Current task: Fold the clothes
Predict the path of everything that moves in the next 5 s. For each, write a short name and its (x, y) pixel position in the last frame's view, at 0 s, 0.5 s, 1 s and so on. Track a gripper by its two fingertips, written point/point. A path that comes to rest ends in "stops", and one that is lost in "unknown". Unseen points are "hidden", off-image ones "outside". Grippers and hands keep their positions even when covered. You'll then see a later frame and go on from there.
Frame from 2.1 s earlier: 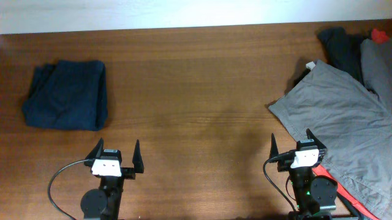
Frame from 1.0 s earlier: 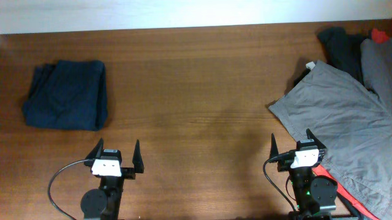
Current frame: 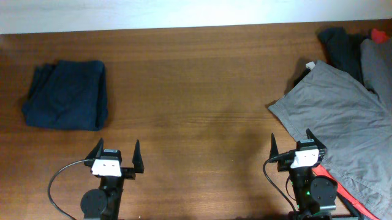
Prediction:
grey shorts: (348, 121) (348, 121) (348, 121) (348, 121) (348, 121) (348, 121) (343, 119) (332, 114) (322, 109) (316, 106) (316, 106)
robot's left gripper: (104, 139)/(137, 141) (104, 139)/(137, 141) (103, 139)/(137, 140) (103, 139)/(137, 141) (105, 125)/(137, 126) (117, 120)/(147, 121) (119, 120)/(148, 121) (121, 119)/(145, 119) (119, 107)/(144, 108) stops
robot's right gripper: (273, 134)/(306, 130) (273, 134)/(306, 130) (273, 134)/(306, 130) (277, 132)/(310, 129) (275, 117)/(309, 115) (271, 105)/(300, 105) (272, 117)/(296, 116) (289, 110)/(290, 110) (252, 51)/(252, 51) (236, 63)/(268, 55) (260, 119)/(291, 114)

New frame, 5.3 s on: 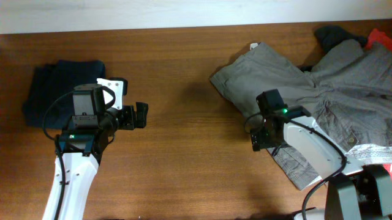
grey shorts: (316, 106) (316, 106) (316, 106) (313, 104) (291, 85) (269, 80) (269, 81) (269, 82) (267, 83) (234, 84) (208, 84)
black garment: (338, 76) (338, 76) (338, 76) (336, 81) (321, 109) stops
robot's left gripper: (117, 106)/(147, 107) (118, 109)/(147, 110) (118, 110)/(147, 111) (118, 110)/(147, 111) (118, 107)/(147, 109) (120, 107)/(149, 109) (160, 109)/(185, 115) (196, 115)/(218, 121) (204, 122)/(204, 122) (116, 70)/(140, 62) (173, 122)/(198, 120)
robot's right gripper: (259, 143)/(288, 139) (262, 153)/(282, 151) (275, 152)/(275, 152) (274, 152)/(274, 152) (211, 88)/(219, 85) (232, 107)/(255, 99) (283, 115)/(309, 117) (286, 121)/(312, 125) (286, 121)/(312, 125) (292, 122)/(318, 127) (296, 124)/(307, 126)

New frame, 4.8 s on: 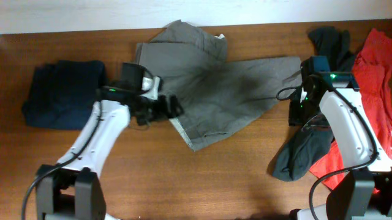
grey shorts: (208, 84) (207, 84) (207, 84) (190, 95) (178, 104) (178, 104) (178, 104) (186, 99) (191, 98) (202, 100) (209, 101)
black garment: (318, 108) (318, 108) (318, 108) (317, 107) (322, 106) (339, 105) stops
red shirt: (366, 123) (366, 123) (366, 123) (366, 123) (369, 122) (375, 120) stops
robot's left gripper: (158, 116)/(182, 111) (192, 134)/(217, 135) (193, 145)/(214, 144) (140, 152)/(140, 152) (113, 154)/(128, 145) (128, 134)/(145, 125) (128, 131)/(145, 122) (128, 129)/(146, 120) (128, 128)/(146, 119) (128, 128)/(146, 119) (119, 143)/(139, 135)
robot's right gripper: (294, 124)/(311, 125) (297, 127)/(309, 130) (296, 127)/(310, 129) (296, 127)/(310, 130) (327, 133)/(341, 142) (224, 71)/(245, 68) (211, 71)/(224, 69) (275, 80)/(281, 82) (251, 66)/(261, 68) (281, 87)/(291, 89) (299, 91)/(317, 96)

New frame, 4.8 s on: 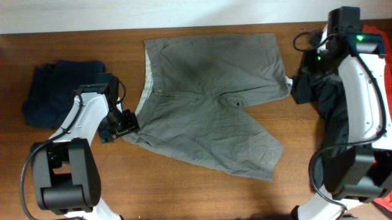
robot's left gripper: (116, 140)/(137, 133) (134, 144)/(138, 142) (139, 130)/(139, 130) (139, 126)/(139, 126) (139, 126)/(139, 126) (139, 127)/(139, 126) (139, 127)/(139, 127) (139, 127)/(140, 127) (137, 127)/(138, 127) stops
robot's right gripper: (300, 71)/(318, 76) (297, 101)/(315, 106) (275, 130)/(294, 134) (246, 179)/(266, 179) (245, 181)/(270, 181) (245, 177)/(270, 185) (242, 167)/(265, 186) (248, 172)/(251, 175) (252, 174)/(263, 185) (261, 175)/(272, 188) (267, 179)/(267, 179)

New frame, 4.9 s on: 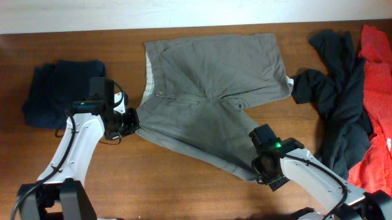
grey shorts: (211, 101) (215, 95) (217, 95) (211, 95) (205, 95) (205, 95) (205, 95) (205, 95) (205, 95) (209, 102) (214, 110)
robot's left gripper: (136, 128)/(136, 128) (133, 133)/(133, 133) (127, 122)/(127, 122) (130, 97)/(130, 97) (133, 95)/(134, 94) (111, 98)/(131, 85) (131, 104)/(144, 96) (136, 114)/(149, 106) (136, 127)/(150, 119) (133, 131)/(147, 124) (134, 133)/(148, 126)
robot's right gripper: (266, 178)/(266, 178) (296, 134)/(296, 134) (317, 93)/(317, 93) (290, 57)/(290, 58) (275, 59)/(275, 59) (271, 54)/(291, 55) (274, 71)/(290, 73) (272, 80)/(289, 81) (267, 96)/(284, 97) (272, 109)/(273, 109) (291, 134)/(292, 135)

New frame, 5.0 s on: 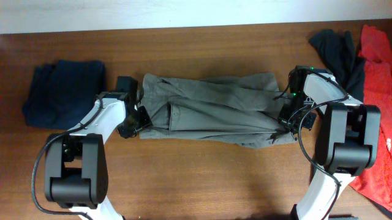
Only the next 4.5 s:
grey shorts: (214, 110) (223, 112) (228, 112) (229, 112) (229, 112) (229, 112) (229, 112) (229, 112) (228, 112) (205, 114)
robot's left gripper: (134, 133)/(148, 126) (125, 134)/(139, 128) (138, 117)/(155, 108) (149, 122)/(168, 113) (148, 125)/(166, 115) (152, 121)/(169, 111) (150, 128)/(169, 119) (158, 127)/(173, 120) (161, 124)/(161, 124) (134, 121)/(134, 121)
robot's right gripper: (291, 134)/(292, 135) (306, 120)/(312, 123) (303, 116)/(316, 121) (301, 114)/(316, 120) (300, 114)/(316, 120) (300, 114)/(316, 120) (300, 114)/(316, 120) (300, 114)/(316, 120) (300, 114)/(316, 120) (255, 90)/(264, 89)

